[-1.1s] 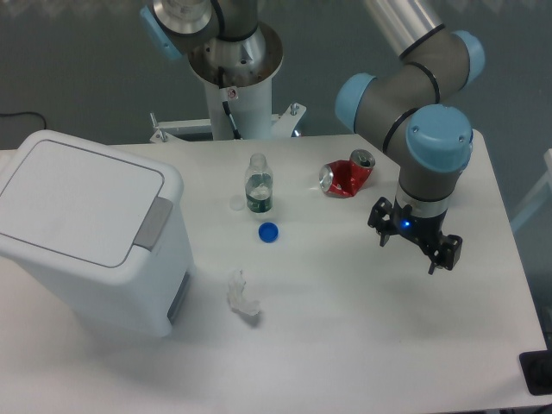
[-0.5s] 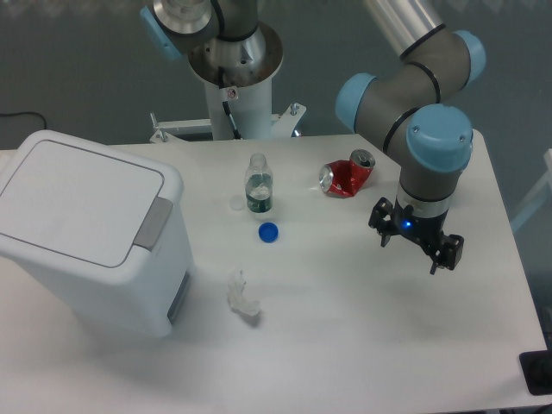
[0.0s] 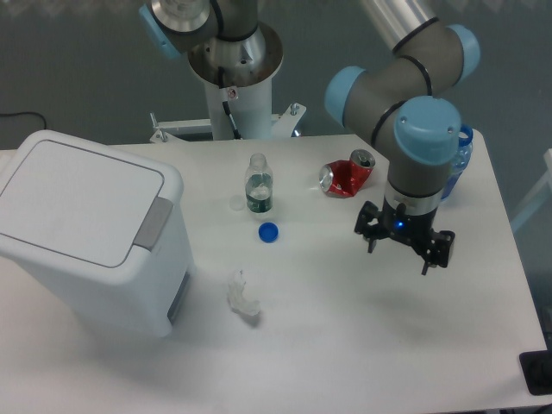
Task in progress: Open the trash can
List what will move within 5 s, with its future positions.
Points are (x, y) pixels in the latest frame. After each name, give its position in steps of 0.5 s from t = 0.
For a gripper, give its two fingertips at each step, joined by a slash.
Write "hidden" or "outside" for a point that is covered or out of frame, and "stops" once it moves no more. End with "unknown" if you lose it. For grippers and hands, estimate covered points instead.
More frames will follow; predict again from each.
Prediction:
white trash can lid: (78, 202) (78, 202) (78, 202) (78, 202) (78, 202) (78, 202) (78, 202) (46, 175) (19, 158) (12, 156) (12, 157)
gripper: (432, 266)/(383, 245) (397, 267)/(342, 256) (326, 272)/(305, 269) (259, 251)/(250, 249) (180, 232)/(171, 229) (166, 224)/(156, 221) (166, 227)/(156, 224) (167, 229)/(157, 226) (174, 229)/(151, 222) (234, 229)/(171, 213) (319, 253)/(260, 241)

